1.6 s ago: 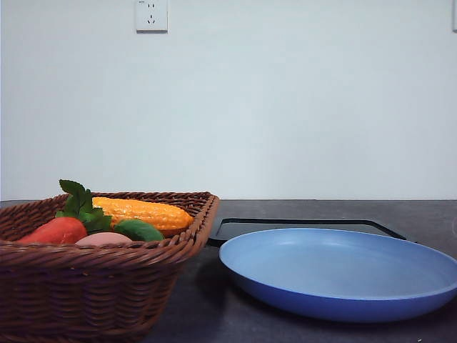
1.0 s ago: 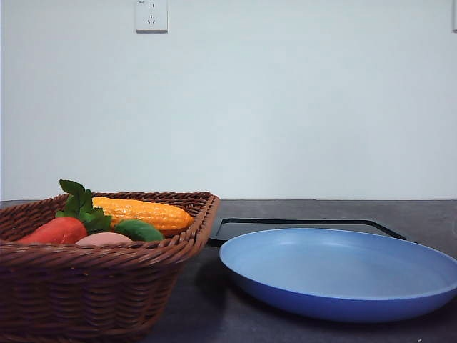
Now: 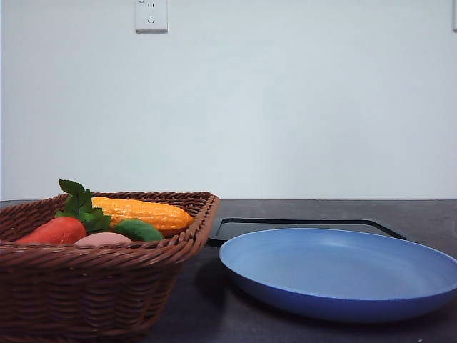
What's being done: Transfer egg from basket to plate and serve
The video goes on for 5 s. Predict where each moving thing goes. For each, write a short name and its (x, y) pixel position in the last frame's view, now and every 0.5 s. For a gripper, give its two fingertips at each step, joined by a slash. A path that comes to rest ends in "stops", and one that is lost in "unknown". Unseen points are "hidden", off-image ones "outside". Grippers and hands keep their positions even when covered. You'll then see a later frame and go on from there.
pinkish-brown egg: (104, 255) (104, 255) (104, 255) (104, 255) (104, 255) (104, 255) (103, 255) (102, 255) (94, 242) (135, 141) (228, 30)
blue plate: (341, 274) (341, 274) (341, 274) (341, 274) (341, 274) (366, 234) (385, 209) (400, 188) (388, 164) (365, 149) (320, 164)
robot's left gripper: outside (35, 103)/(35, 103) (85, 140)/(95, 126) (84, 148)/(106, 117) (84, 148)/(106, 117) (86, 164)/(116, 127) (89, 239)/(125, 226) (102, 277)/(137, 271) (114, 274)/(126, 272) (155, 151)/(166, 144) (247, 5)/outside
robot's right gripper: outside outside outside (419, 246)/(442, 260) (420, 273)/(420, 273) (441, 213)/(441, 213) outside outside outside (455, 127)/(455, 127) (393, 162)/(393, 162)

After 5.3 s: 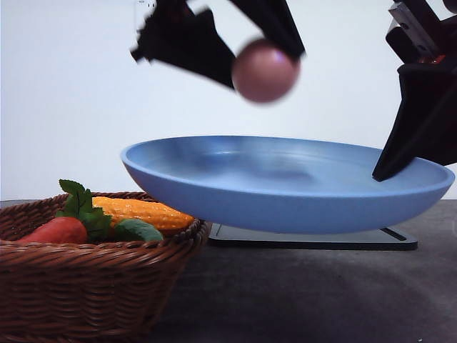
pinkish-brown egg: (266, 71) (264, 140) (258, 160) (254, 160) (304, 169) (299, 188) (305, 219) stops
blue plate: (287, 184) (287, 185) (287, 189) (287, 188) (295, 182) (291, 189) (296, 222) stops
robot's left gripper: (285, 75)/(300, 62) (286, 163)/(306, 151) (263, 175)/(308, 152) (245, 78)/(286, 47) outside outside outside outside (94, 12)/(94, 12) (50, 29)/(50, 29) outside
robot's right gripper: (367, 174)/(367, 174) (365, 174)/(365, 174) (364, 172)/(364, 172) (372, 179)/(372, 179) (370, 199)/(370, 199) (344, 188)/(344, 188) (347, 225)/(351, 227) (349, 210)/(365, 221) (372, 118)/(372, 118) (357, 46)/(357, 46) (386, 56)/(386, 56)

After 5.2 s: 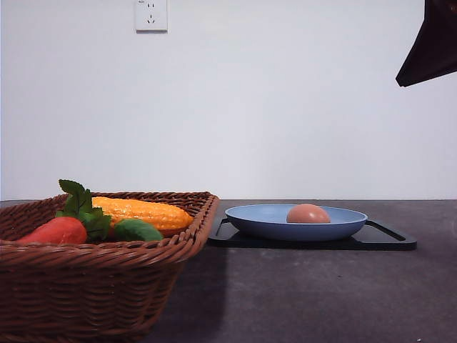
robot's right gripper: (389, 75)/(389, 75) (389, 74)/(389, 74) (389, 74)/(389, 74) (389, 73)/(389, 73) (389, 72)/(389, 72) (399, 73)/(399, 73) outside outside outside stops

